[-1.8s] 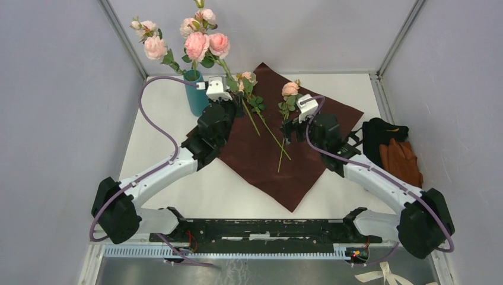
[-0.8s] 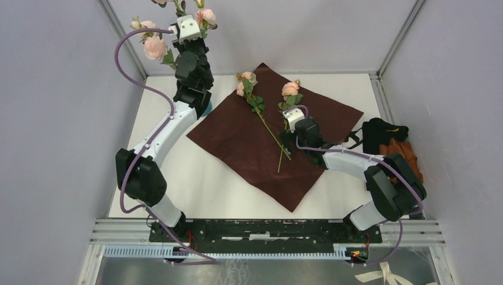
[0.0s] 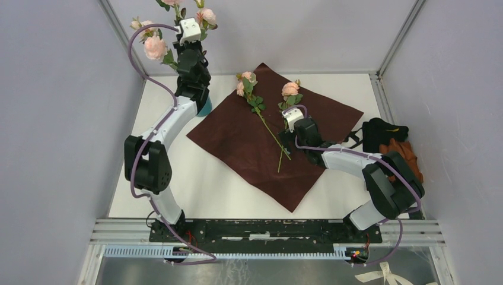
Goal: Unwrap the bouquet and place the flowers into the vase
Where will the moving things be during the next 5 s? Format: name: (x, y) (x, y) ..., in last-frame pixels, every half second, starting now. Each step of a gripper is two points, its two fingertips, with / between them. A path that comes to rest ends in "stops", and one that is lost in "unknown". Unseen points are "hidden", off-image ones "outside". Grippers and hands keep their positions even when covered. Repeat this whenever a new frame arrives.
pink rose stem: (178, 13) (179, 22) (182, 41) (187, 47) (192, 50) (196, 53) (197, 57) (197, 59) (193, 61) stops
leafy peach rose stem: (256, 104) (256, 104) (256, 104) (256, 104) (256, 104) (256, 104) (256, 104) (256, 104) (255, 104) (253, 98) (254, 87)
robot's left gripper: (181, 34)/(181, 34) (183, 47)/(183, 47) (178, 56)/(193, 51) (177, 61)/(197, 54) (183, 71)/(204, 64) (191, 80)/(212, 73) (192, 84)/(214, 77) (201, 97)/(224, 92) (206, 102)/(228, 98) (212, 104)/(234, 101) (225, 107)/(247, 105)
robot's right gripper: (288, 142)/(306, 132) (287, 143)/(305, 133) (287, 143)/(305, 133) (287, 144)/(305, 134) (286, 145)/(303, 135) (281, 142)/(298, 132) (272, 136)/(288, 126) (268, 139)/(280, 131) (272, 137)/(272, 137) (270, 133)/(270, 133) (275, 122)/(275, 122)

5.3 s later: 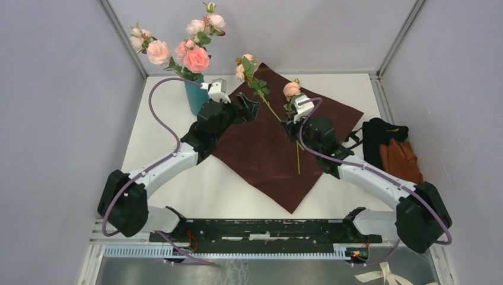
leafy peach rose stem: (259, 90) (262, 110) (264, 120) (265, 114) (266, 108) (269, 93) (266, 93) (263, 94) (260, 83) (254, 54) (232, 46)
robot's left gripper: (241, 106)/(259, 104) (260, 108)/(271, 105) (249, 108)/(262, 102) (239, 111)/(254, 104) (243, 112)/(257, 105) (259, 115)/(268, 110) (274, 119)/(279, 117) (272, 117)/(277, 115) (273, 115)/(273, 115) (263, 77)/(263, 77) (214, 57)/(214, 57)
robot's right gripper: (282, 121)/(282, 121) (285, 120)/(285, 120) (274, 138)/(283, 133) (271, 141)/(272, 140) (276, 132)/(276, 132) (284, 120)/(284, 120) (275, 127)/(275, 127) (275, 127)/(275, 127) (275, 127)/(275, 127) (282, 126)/(290, 121) (284, 126)/(293, 121)

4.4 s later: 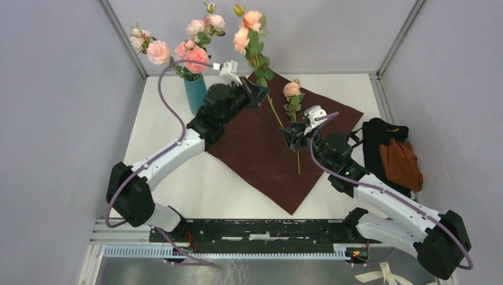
leafy peach rose stem: (257, 55) (235, 47) (213, 38) (198, 29) (193, 19) (189, 12) (184, 6) hidden hidden (167, 8) (167, 9)
robot's left gripper: (268, 88)/(268, 88) (215, 54)/(215, 54) (209, 47)/(209, 47) (198, 39)/(198, 39) (198, 38)/(198, 38) (194, 24)/(194, 24) (189, 17)/(189, 17) (176, 5)/(176, 5) (169, 4)/(169, 4) (173, 18)/(173, 18) (176, 24)/(176, 24)
robot's right gripper: (280, 127)/(288, 122) (285, 125)/(293, 121) (281, 129)/(289, 125) (279, 131)/(287, 126) (277, 133)/(284, 129) stops

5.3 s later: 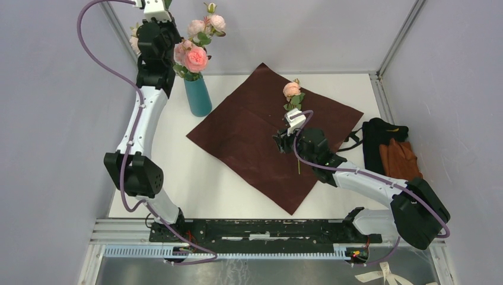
leafy peach rose stem: (167, 9) (164, 8) (168, 10) (173, 16) (193, 30) stops
peach rose stem with bud: (295, 109) (295, 109) (295, 109) (295, 109) (295, 109) (295, 109) (295, 109) (295, 109) (295, 109) (292, 111) (282, 112)
robot's left gripper: (172, 18)/(172, 18) (169, 15)/(169, 15) (174, 23)/(174, 23) (174, 31)/(177, 30) (171, 32)/(180, 31) (156, 21)/(181, 16) (151, 11)/(177, 4) (214, 51)/(235, 51) (243, 90)/(262, 95) (245, 106)/(263, 110) (251, 113)/(268, 116)
robot's right gripper: (273, 136)/(280, 131) (273, 135)/(280, 130) (272, 135)/(280, 130) (272, 135)/(280, 130) (272, 135)/(279, 130) (271, 135)/(278, 130) (274, 116)/(287, 111) (279, 115)/(294, 110) (283, 124)/(296, 121) (291, 126)/(292, 126) (288, 129)/(288, 129)

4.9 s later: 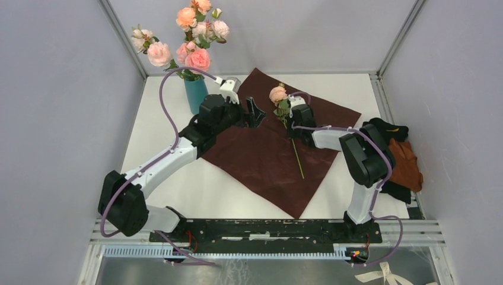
peach rose stem with bud: (284, 115) (273, 104) (266, 96) (267, 95) (251, 55) (195, 9) (143, 0) (138, 0) (145, 2) (154, 8) (164, 17)
robot's left gripper: (248, 111)/(265, 114) (262, 117)/(276, 118) (273, 113)/(280, 113) (277, 113)/(277, 113) (271, 93)/(271, 93) (203, 14)/(203, 14) outside outside (153, 8)/(153, 8) (163, 18)/(163, 18) (172, 25)/(172, 25)
robot's right gripper: (289, 130)/(289, 130) (285, 117)/(285, 117) (276, 122)/(276, 122) (278, 122)/(278, 122) (282, 126)/(286, 124) (284, 125)/(288, 123) (280, 128)/(285, 125) (278, 129)/(282, 127) stops

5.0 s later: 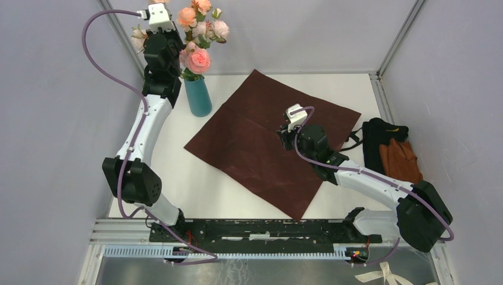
peach rose stem with bud: (164, 17) (164, 24) (164, 33) (162, 34) (162, 36) stops
robot's left gripper: (172, 26)/(172, 26) (175, 34)/(175, 34) (167, 35)/(184, 33) (163, 36)/(188, 33) (164, 26)/(187, 24) (164, 25)/(188, 22) (173, 26)/(197, 24) (180, 23)/(203, 22) (182, 3)/(205, 5) (244, 69)/(260, 76) (249, 113)/(264, 117)
robot's right gripper: (277, 130)/(281, 128) (277, 130)/(281, 128) (277, 130)/(281, 128) (277, 131)/(281, 128) (277, 131)/(281, 128) (276, 131)/(280, 128) (275, 131)/(279, 129) (275, 132)/(279, 129) (271, 134)/(284, 127) (271, 135)/(286, 127) (276, 132)/(291, 125)

